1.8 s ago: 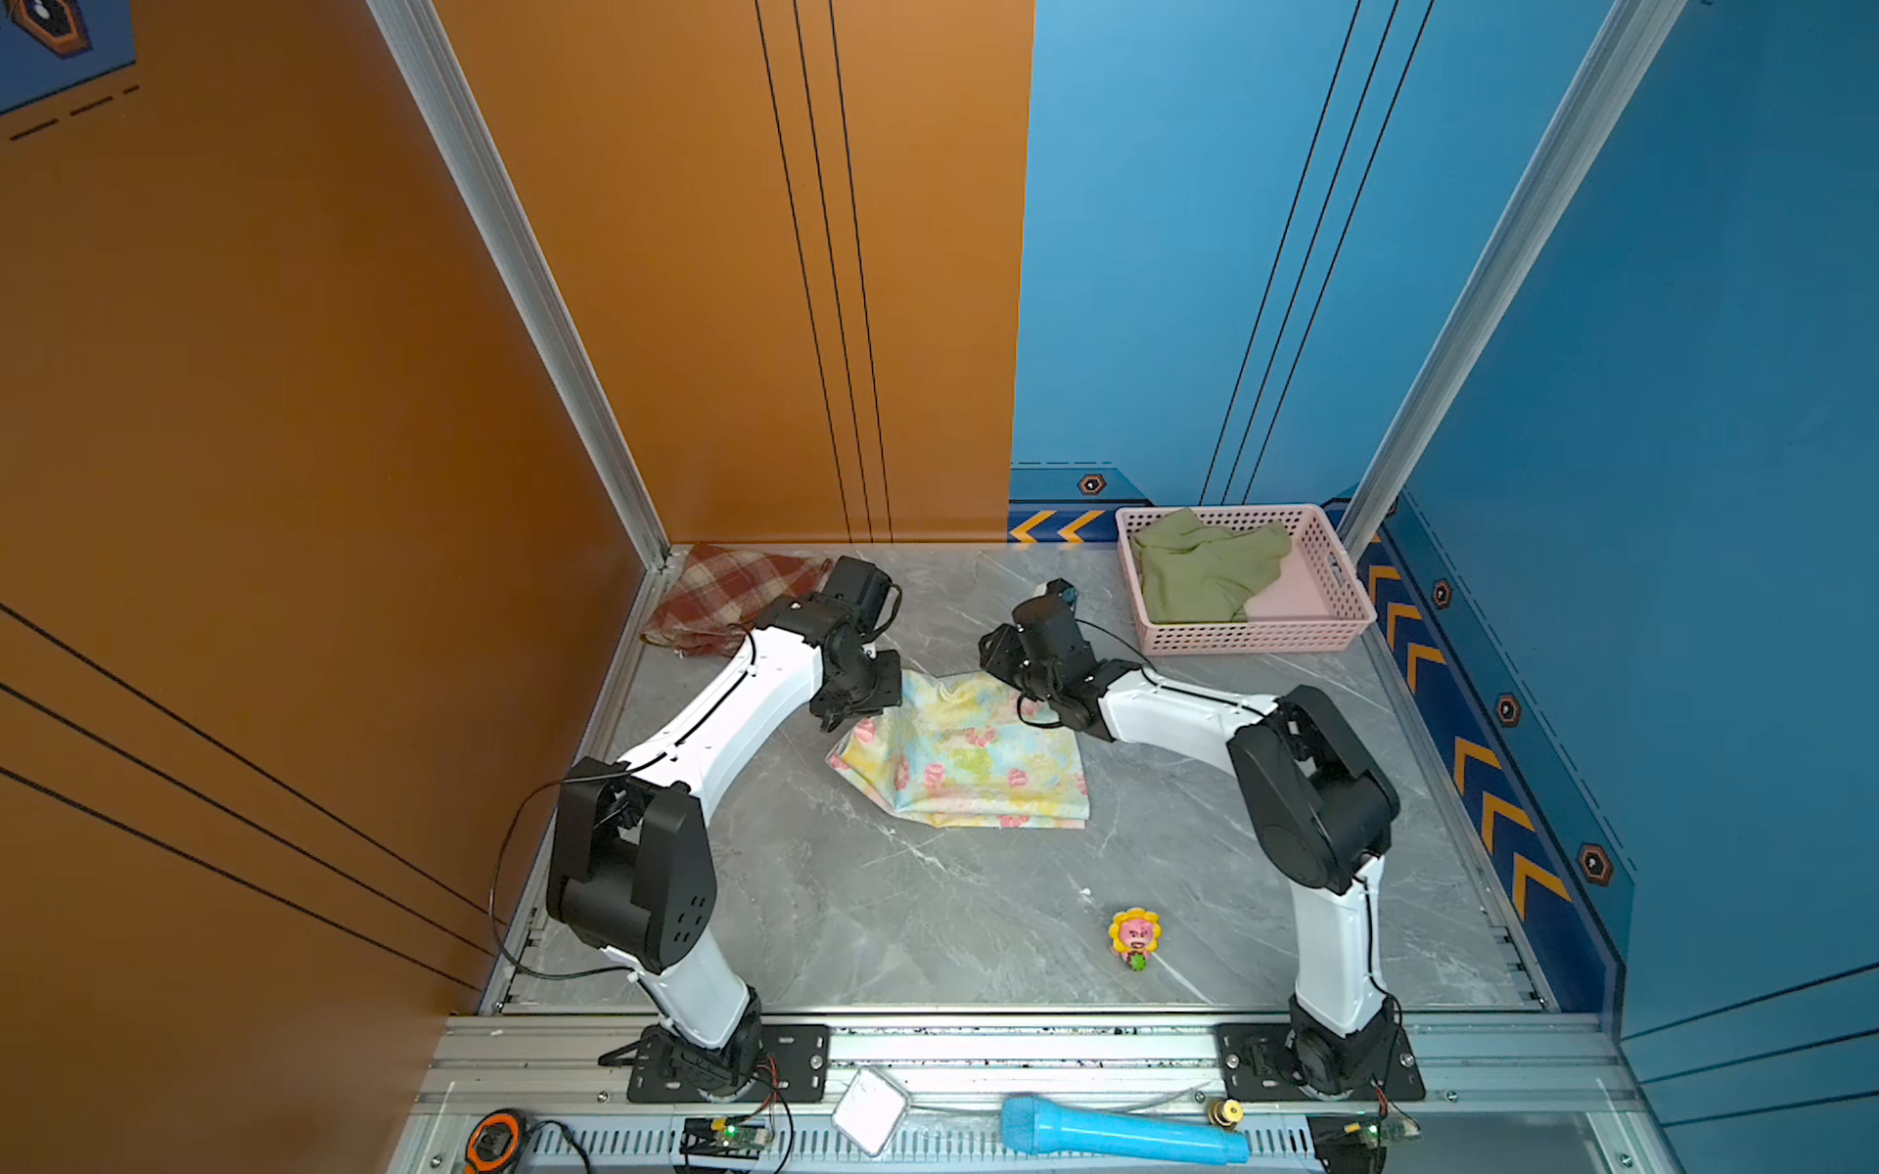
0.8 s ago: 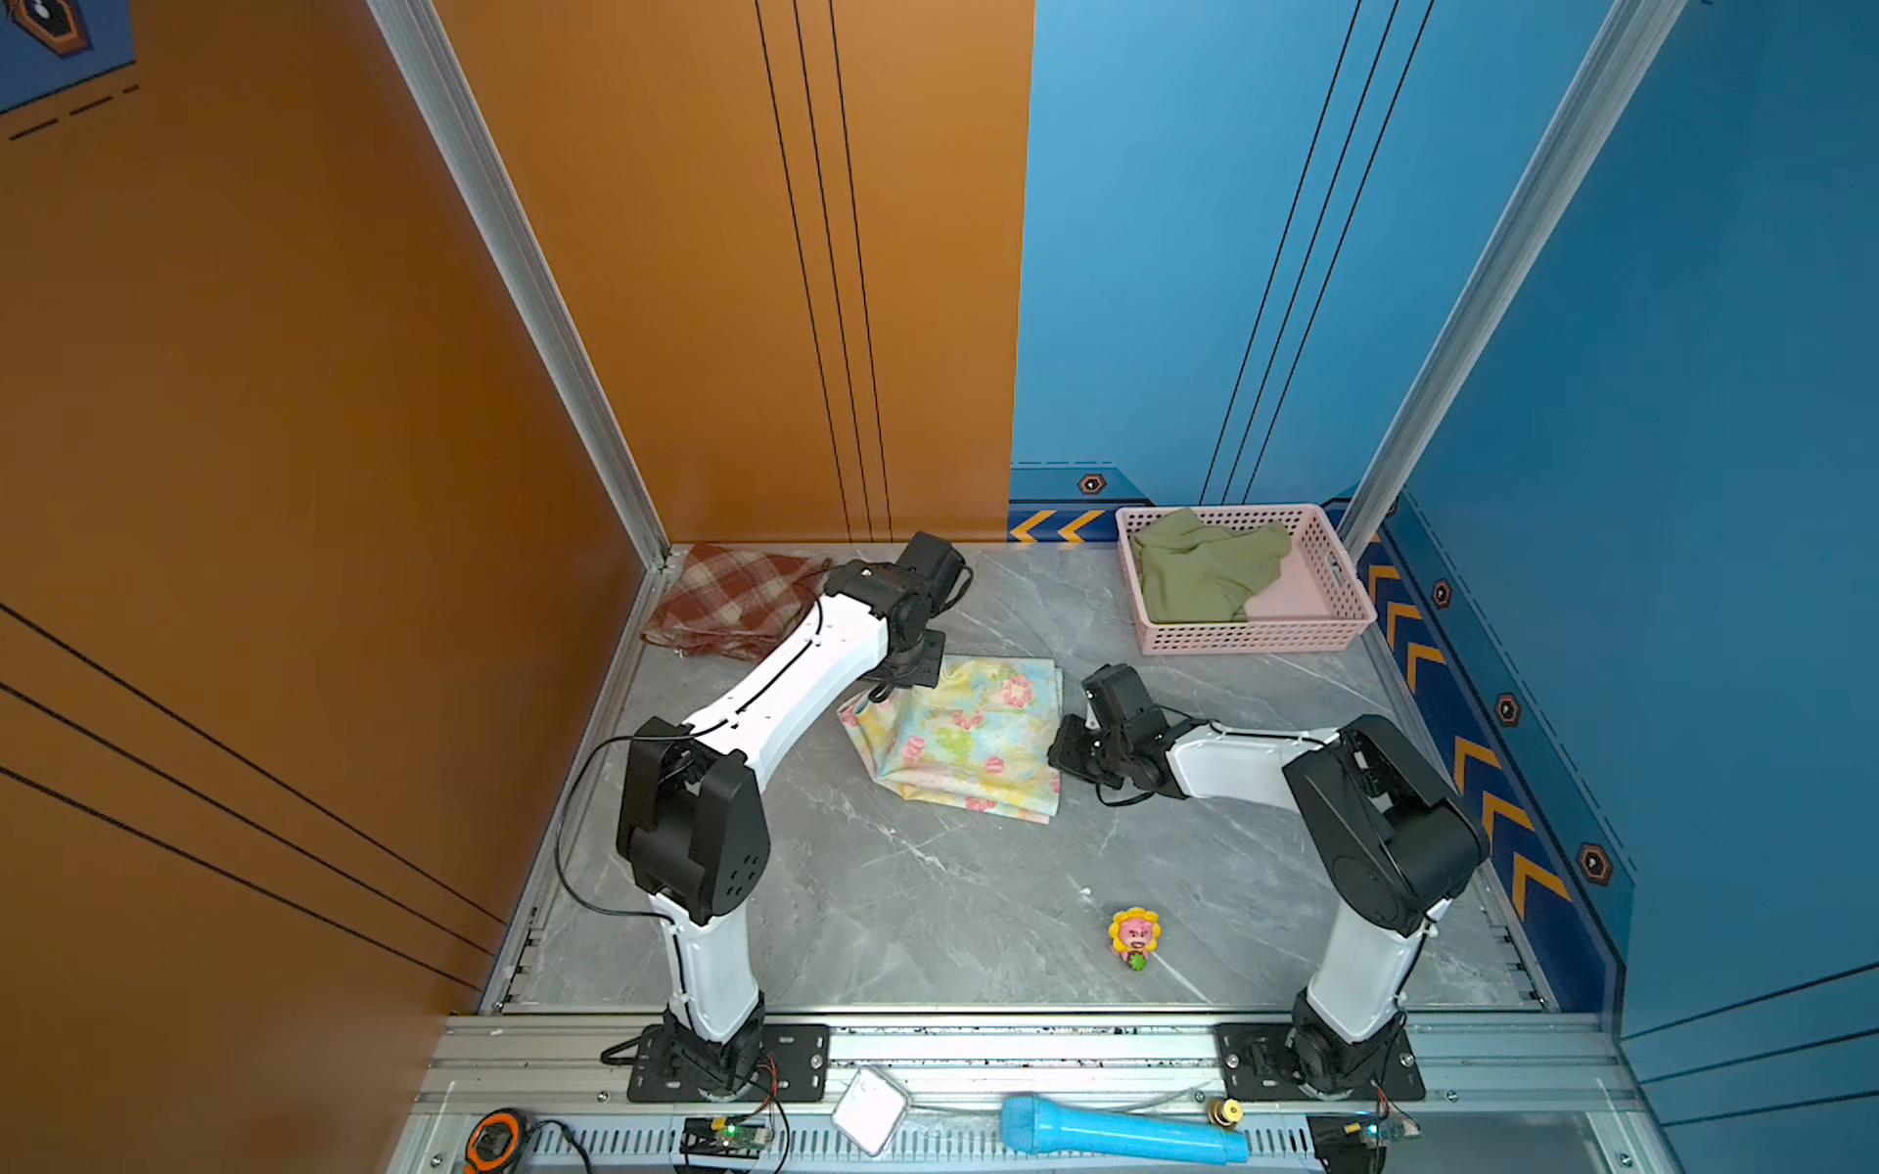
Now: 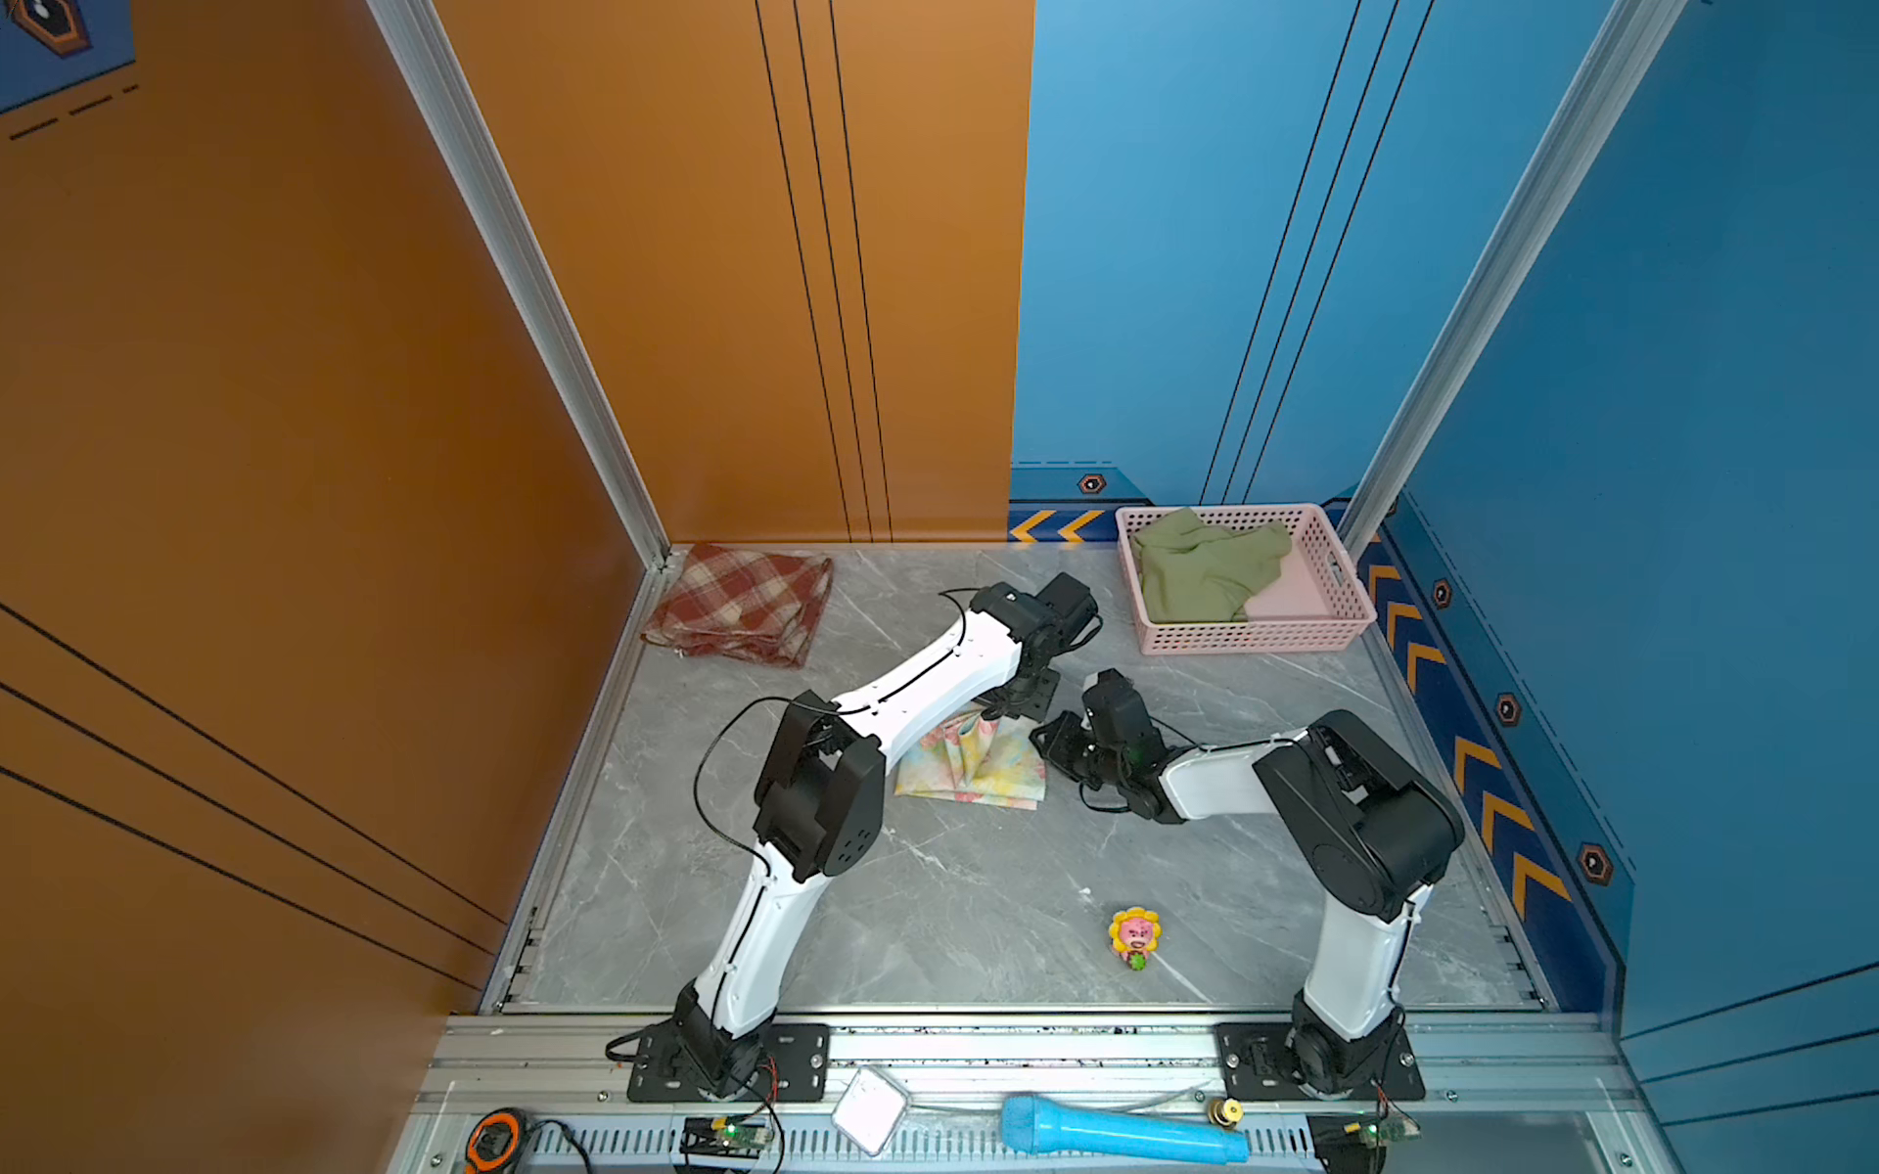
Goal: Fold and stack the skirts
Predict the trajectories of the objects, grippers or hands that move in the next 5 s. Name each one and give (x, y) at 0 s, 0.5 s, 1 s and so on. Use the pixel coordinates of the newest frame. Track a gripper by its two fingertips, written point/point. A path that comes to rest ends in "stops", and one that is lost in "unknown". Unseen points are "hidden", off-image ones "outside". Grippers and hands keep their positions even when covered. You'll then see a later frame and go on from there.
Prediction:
robot's left gripper: (1004, 703)/(1007, 704) (1031, 685)/(1073, 694) (948, 696)/(992, 699) (908, 719)/(949, 719) (914, 701)/(954, 700) (913, 662)/(966, 654) (879, 719)/(935, 703) (924, 762)/(979, 748) (904, 767)/(954, 751) stops
robot's right gripper: (1033, 737)/(1041, 743) (1045, 733)/(1056, 742) (1048, 726)/(1068, 743) (1013, 724)/(1036, 737) (999, 753)/(1003, 755) (1003, 753)/(1048, 762) (1024, 690)/(1072, 687) (1020, 713)/(1069, 703) (1039, 718)/(1054, 715) (1042, 733)/(1051, 733) (1036, 740)/(1046, 742)

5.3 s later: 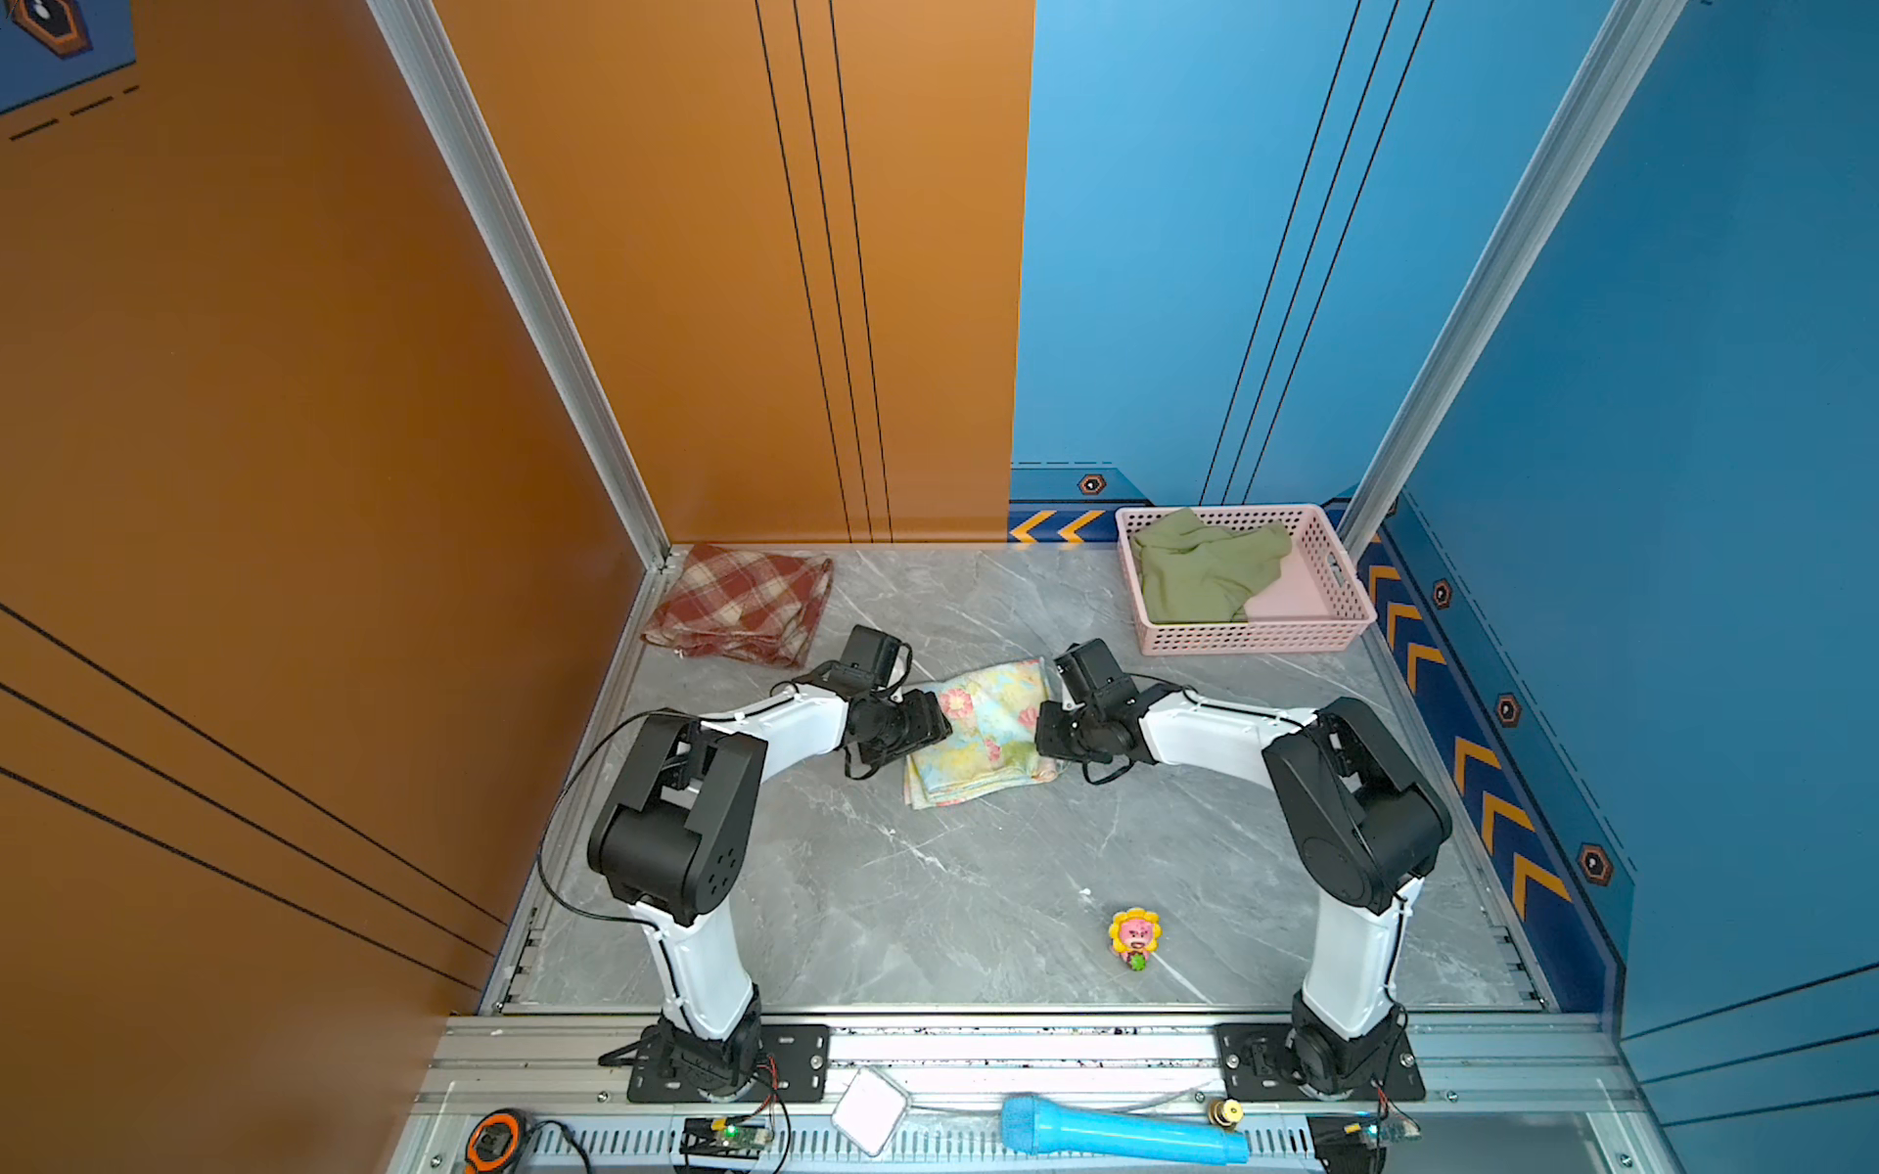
pastel floral skirt: (978, 734) (979, 727) (981, 722) (943, 674) (889, 622) (843, 560) (804, 528) (767, 543) (740, 570) (716, 593) (713, 593)
robot's left gripper: (911, 751)/(951, 734) (928, 734)/(962, 718) (939, 729)/(945, 726) (916, 672)/(918, 671) (860, 579)/(862, 578) (813, 510)/(814, 508) (763, 460)/(764, 458) (736, 526)/(736, 524) (689, 563)/(689, 561) (685, 638)/(690, 600) (660, 691)/(688, 628)
robot's right gripper: (1037, 739)/(1047, 741) (1034, 737)/(1044, 739) (1036, 735)/(1046, 737) (1036, 696)/(1079, 705) (1046, 691)/(1091, 700) (1053, 697)/(1099, 706) (1046, 708)/(1092, 716) (1041, 706)/(1086, 714) stops

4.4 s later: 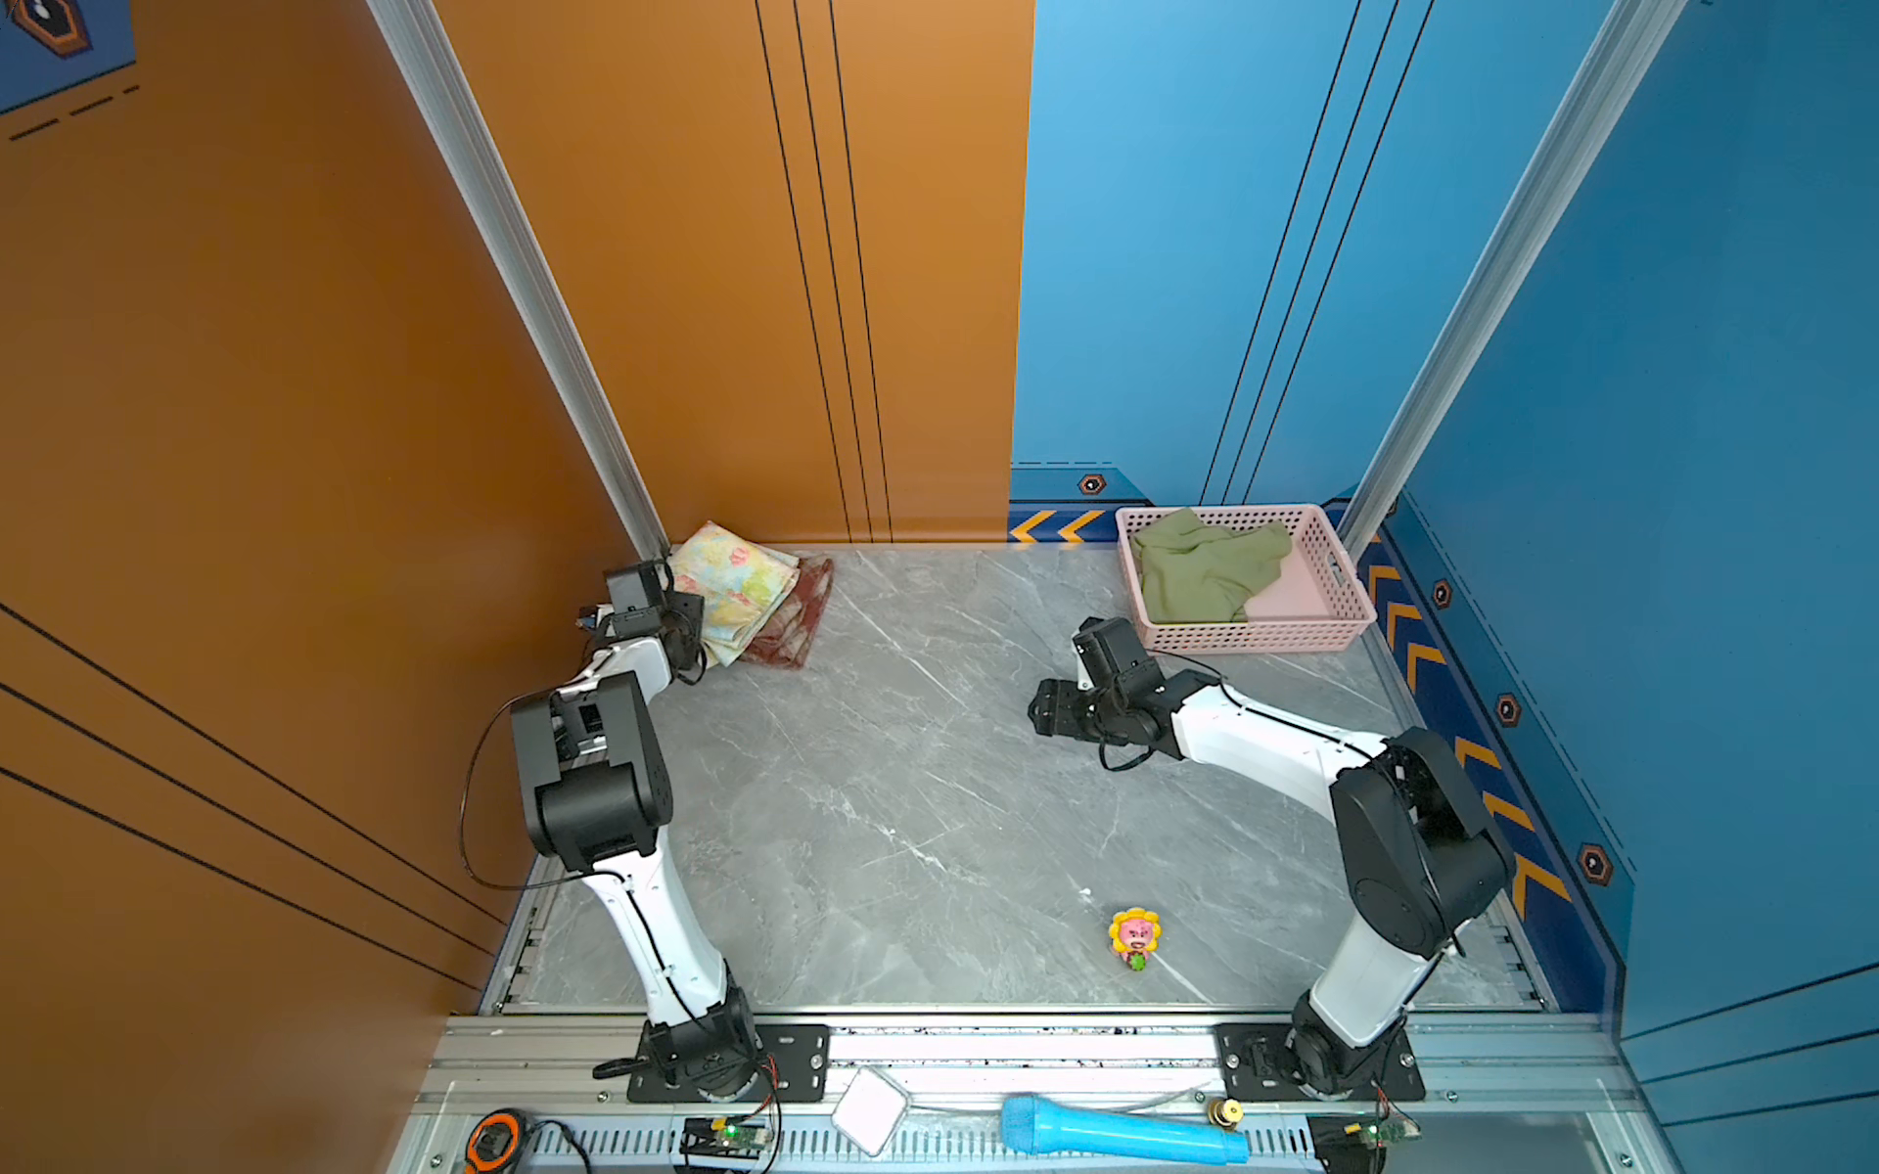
olive green skirt: (1204, 569) (1204, 569) (1204, 569) (1204, 569) (1204, 569) (1200, 555) (1150, 536) (1041, 577) (965, 728) stops
robot's left gripper: (687, 631)/(690, 600) (668, 690)/(692, 628) (705, 623)/(764, 581) (864, 637)/(933, 656) (878, 653)/(943, 678) (863, 639)/(928, 655) (821, 622)/(887, 623) (756, 609)/(815, 589) (761, 616)/(821, 596) (780, 624)/(844, 608) (878, 656)/(941, 659)
robot's right gripper: (1030, 712)/(1077, 719) (1028, 709)/(1077, 716) (1090, 652)/(1149, 662) (1192, 572)/(1251, 592) (1169, 555)/(1217, 575) (1186, 546)/(1187, 547) (1244, 415)/(1245, 416) (1047, 470)/(1049, 470) (1006, 654)/(1062, 646) (969, 684)/(1025, 676) (1046, 712)/(1098, 721)

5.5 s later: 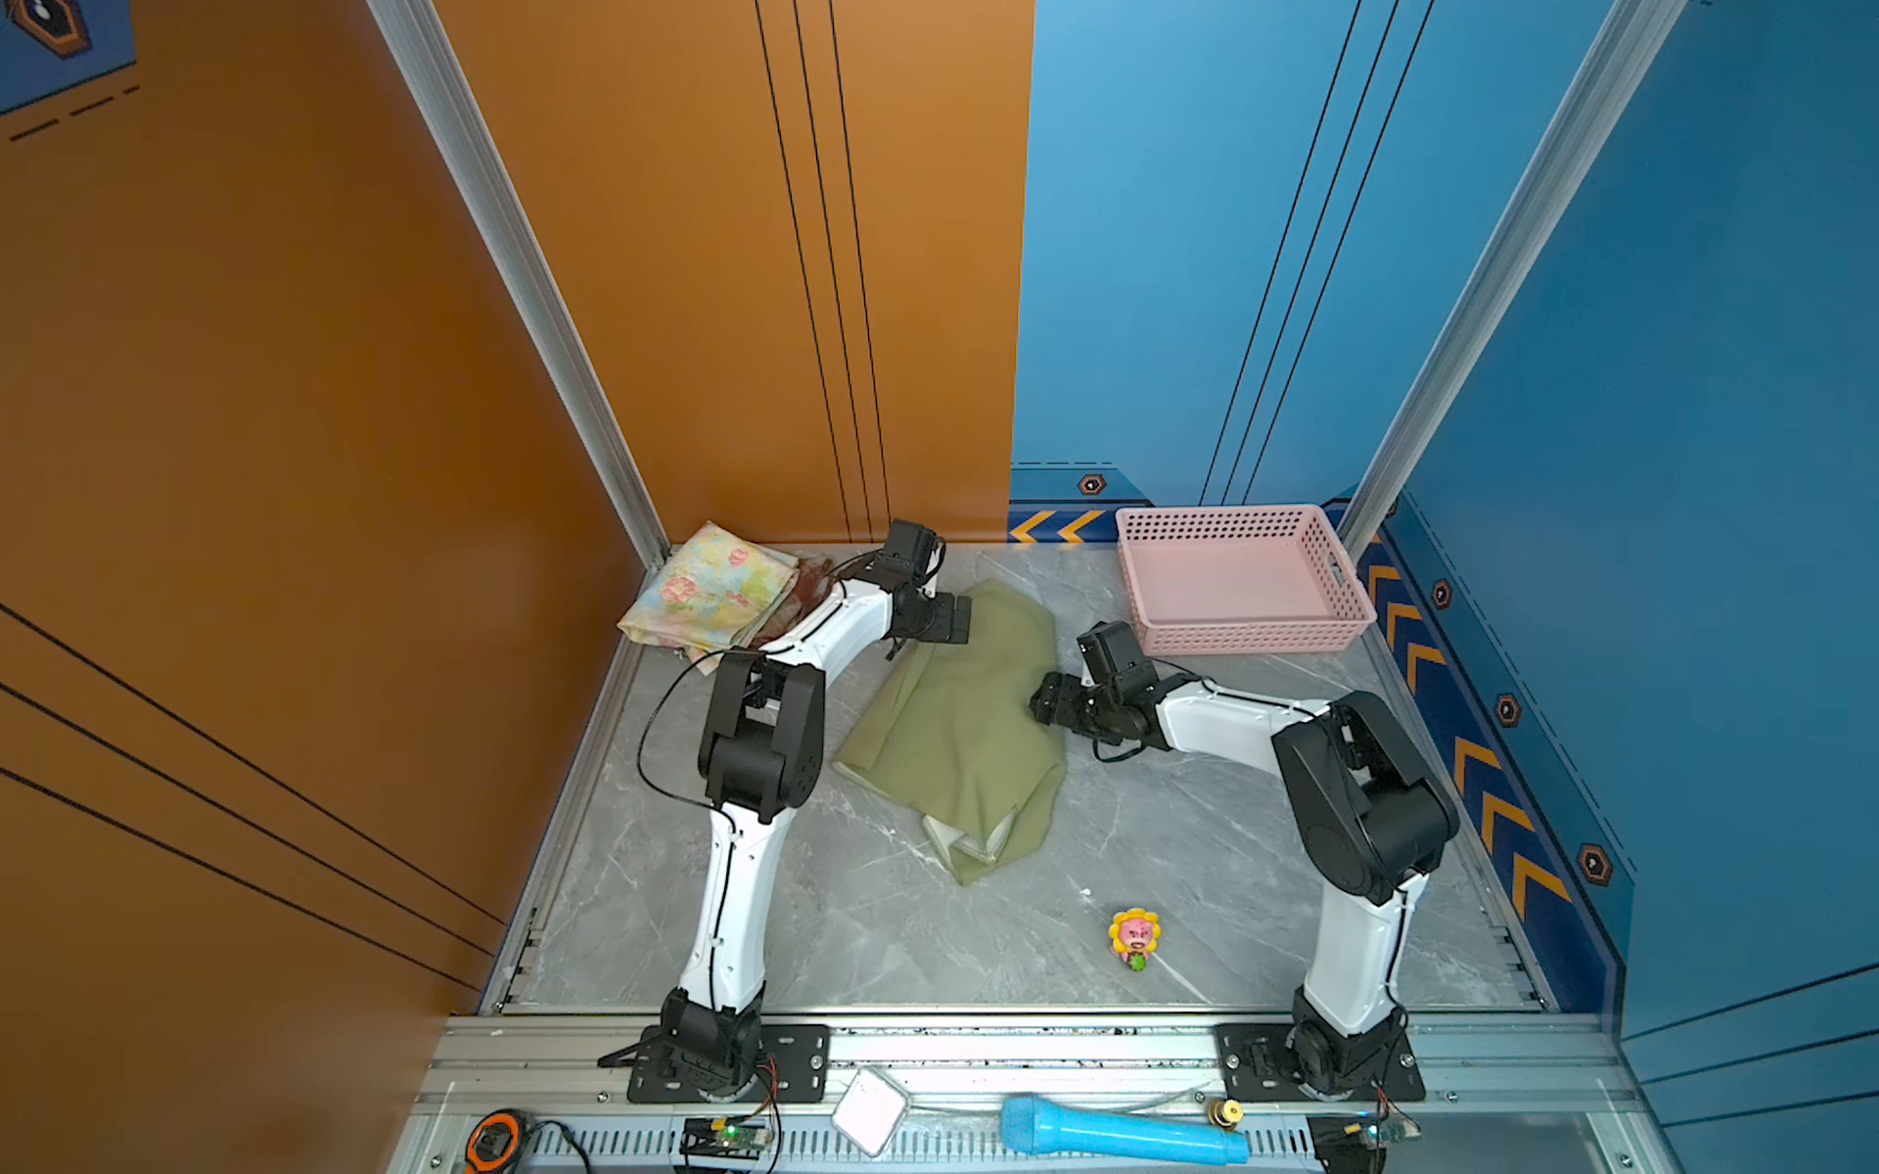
olive green skirt: (960, 731) (955, 728) (970, 688) (996, 587) (1018, 617) (1034, 683) (1035, 677) (1036, 672) (1007, 692) (985, 707) (994, 710)
robot's left gripper: (907, 623)/(965, 625) (935, 617)/(965, 615) (962, 589)/(963, 589) (945, 454)/(946, 454) (897, 649)/(951, 657) (952, 700)/(1009, 719) (1046, 759)/(1098, 805) (1063, 771)/(1064, 771) (953, 776)/(955, 777) (884, 799)/(886, 799) (881, 807)/(883, 807)
robot's right gripper: (1033, 703)/(1077, 718) (1024, 691)/(1038, 696) (1028, 660)/(1028, 660) (1046, 523)/(1058, 522) (1073, 689)/(1137, 676) (1107, 675)/(1160, 685) (1179, 662)/(1225, 689) (1188, 666)/(1236, 692) (1104, 692)/(1158, 702) (1033, 733)/(1083, 741) (1067, 734)/(1114, 752)

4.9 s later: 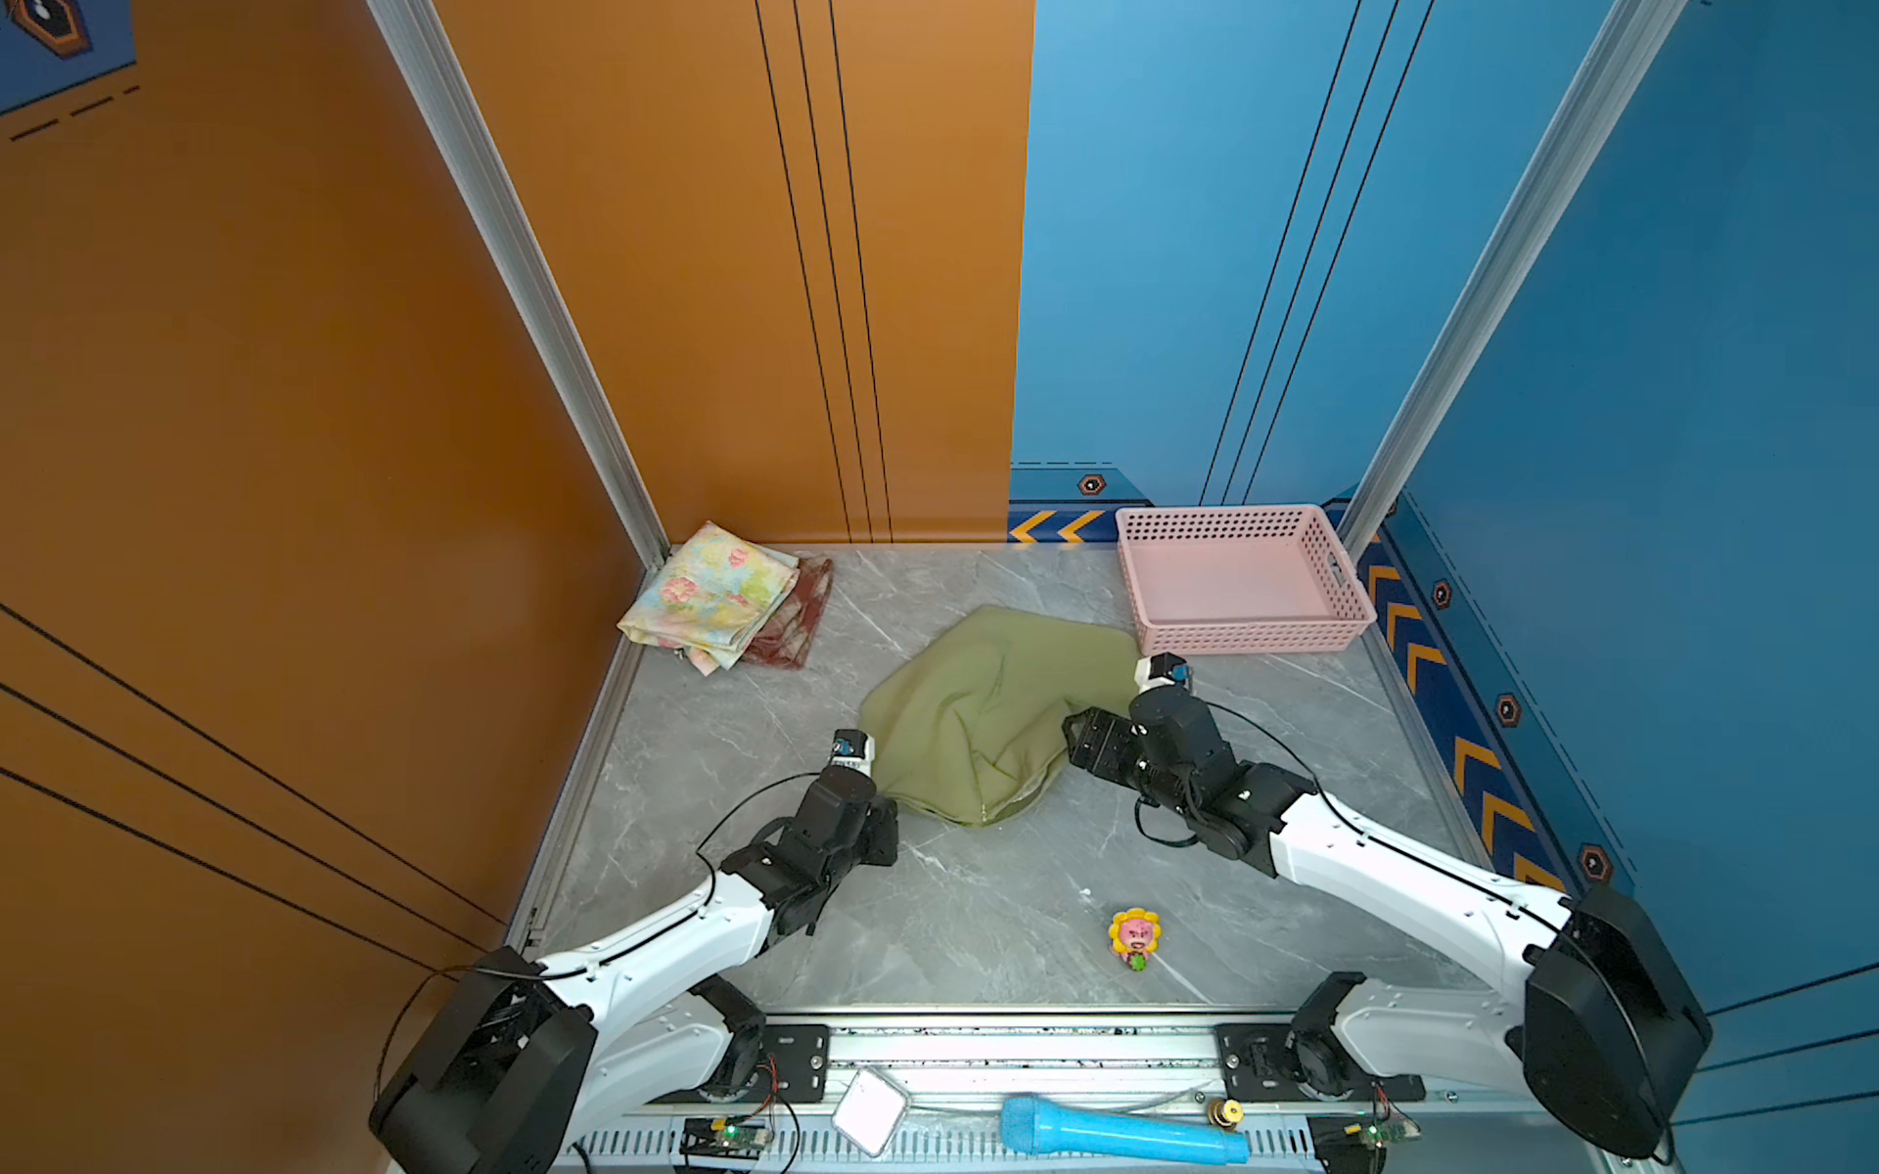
olive green skirt: (992, 707) (1000, 722) (1001, 725) (1008, 707) (1016, 684) (983, 606) (968, 616) (956, 680) (958, 698) (962, 704) (966, 710)
robot's left gripper: (882, 805)/(884, 805) (882, 810)/(883, 810) (883, 813)/(885, 813) (880, 703)/(882, 703) (840, 585)/(843, 585) (834, 508)/(836, 508) (812, 785)/(881, 778) (828, 786)/(899, 774) (844, 795)/(914, 785) (849, 783)/(919, 772) (859, 787)/(928, 777)
robot's right gripper: (1065, 725)/(1112, 742) (1068, 773)/(1114, 796) (1078, 806)/(1088, 811) (1097, 671)/(1099, 671) (1137, 523)/(1138, 524) (1109, 474)/(1109, 475) (1119, 738)/(1164, 759) (1093, 733)/(1134, 747) (1068, 745)/(1094, 748) (1096, 776)/(1096, 776) (1120, 789)/(1137, 790)

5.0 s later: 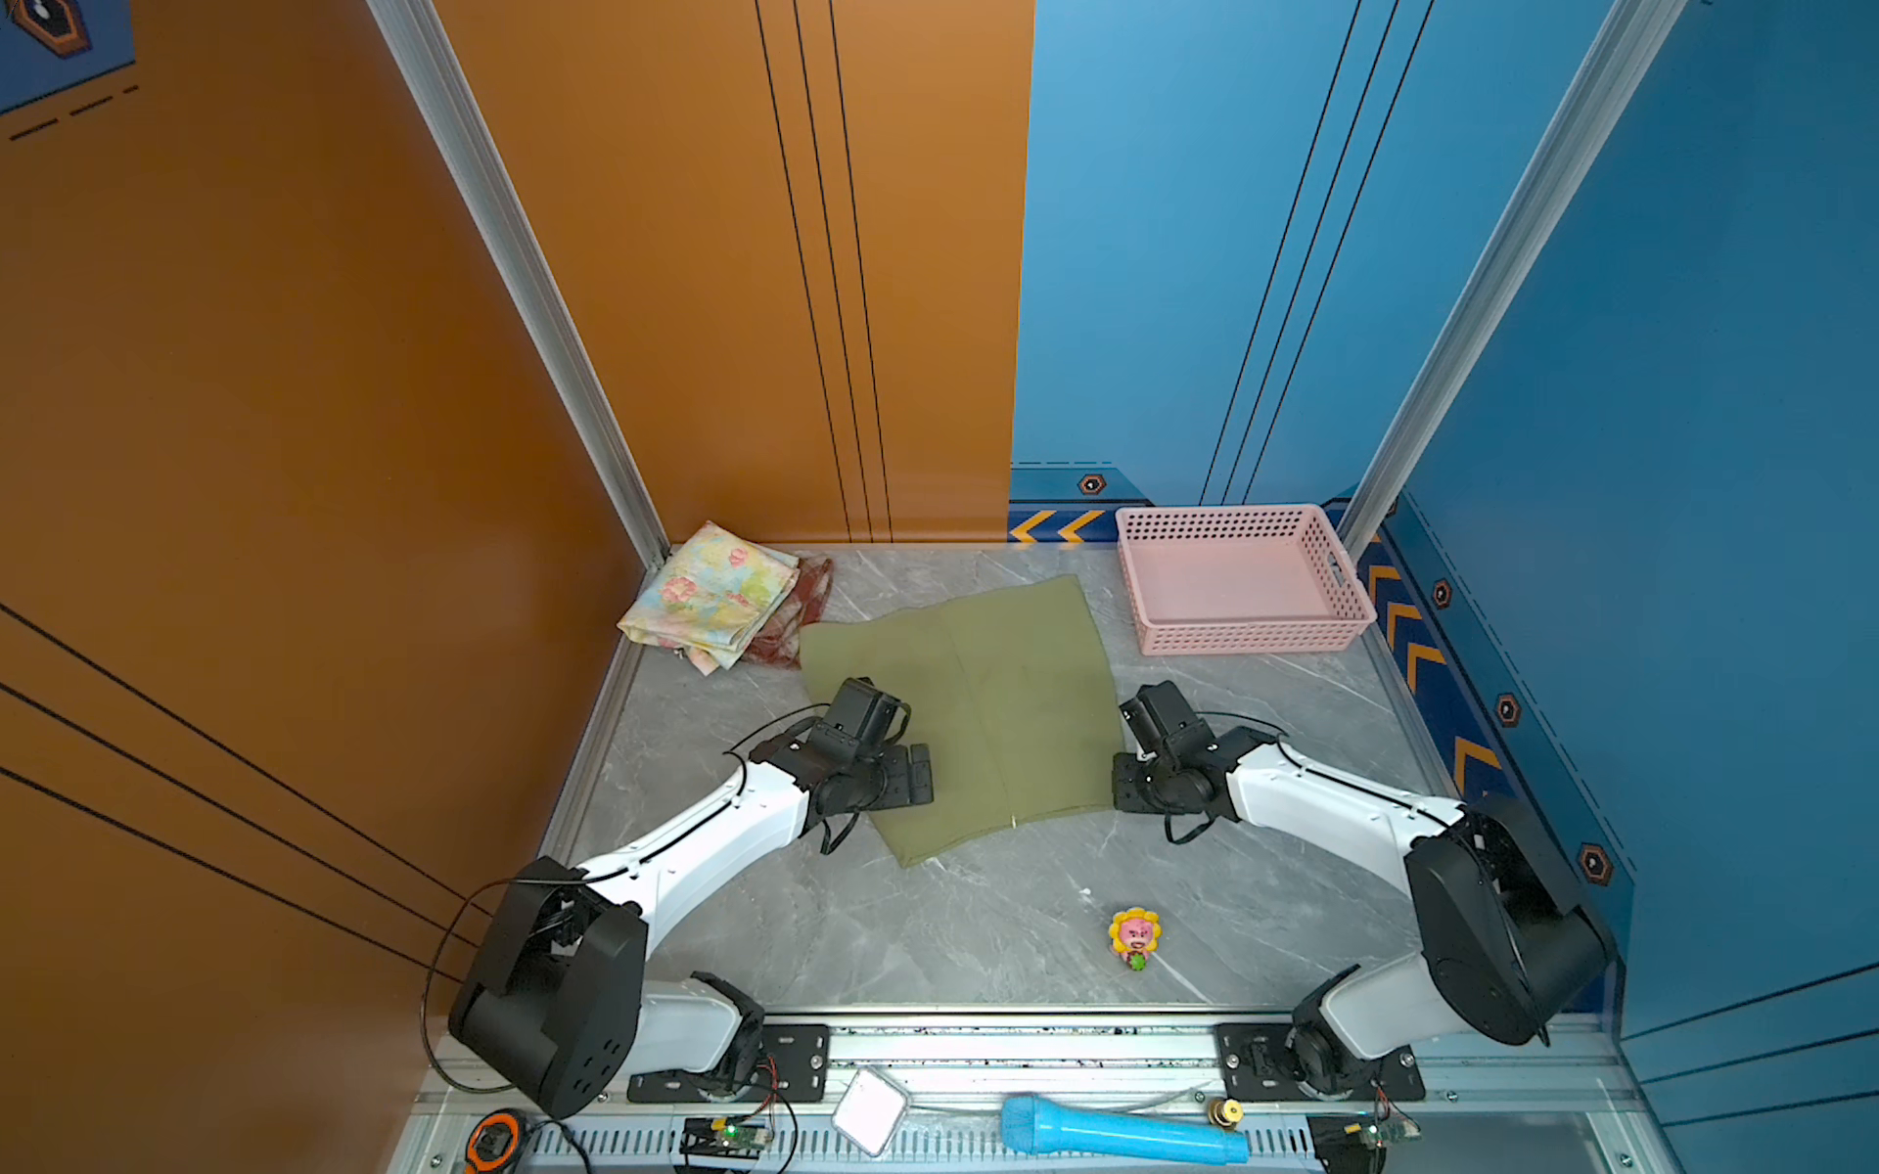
olive green skirt: (966, 710) (966, 710) (976, 716) (992, 727) (998, 731) (997, 730) (982, 728) (942, 730) (952, 743) (1000, 730) (995, 728)
robot's left gripper: (859, 787)/(928, 777) (862, 800)/(932, 792) (860, 799)/(930, 790) (865, 807)/(935, 797) (871, 814)/(927, 806) (879, 821)/(906, 816) (897, 813)/(898, 813) (898, 807)/(899, 807) (911, 815)/(912, 815) (980, 815)/(1027, 817) (904, 780)/(955, 772)
robot's right gripper: (1120, 789)/(1137, 790) (1114, 788)/(1134, 789) (1143, 803)/(1143, 803) (1145, 801)/(1180, 806) (1146, 798)/(1174, 804) (1151, 796)/(1152, 796) (1102, 745)/(1103, 745) (931, 802)/(941, 799) (1062, 696)/(1108, 708) (1107, 704)/(1157, 717) (1063, 782)/(1115, 785)

